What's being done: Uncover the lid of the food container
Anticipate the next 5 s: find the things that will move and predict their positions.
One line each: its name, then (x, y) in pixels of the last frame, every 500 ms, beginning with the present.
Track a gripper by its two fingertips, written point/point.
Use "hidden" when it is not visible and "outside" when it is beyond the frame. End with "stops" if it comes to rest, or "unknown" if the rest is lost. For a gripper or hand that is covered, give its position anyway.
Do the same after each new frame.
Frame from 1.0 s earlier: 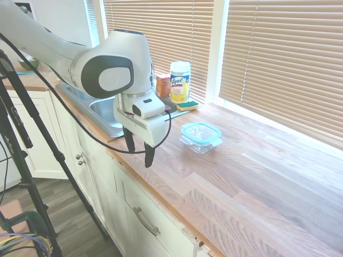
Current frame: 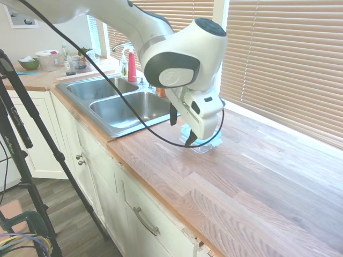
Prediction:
clear lid with blue rim: (201, 133) (201, 133) (201, 133) (201, 133) (201, 133) (201, 133) (201, 133) (200, 131) (194, 120) (181, 113) (157, 118)
glass food container: (200, 139) (200, 139) (200, 139) (200, 139) (200, 139) (200, 139) (200, 139) (199, 139) (199, 138) (196, 136) (194, 135)
robot gripper: (173, 125)/(185, 146) (196, 127)/(206, 152) (208, 128)/(216, 152) (211, 129)/(218, 151) (213, 130)/(218, 149) (214, 132)/(219, 147) (216, 135)/(218, 143) (216, 133)/(218, 137) (207, 112)/(209, 114) (185, 96)/(187, 98) (165, 108)/(167, 109)

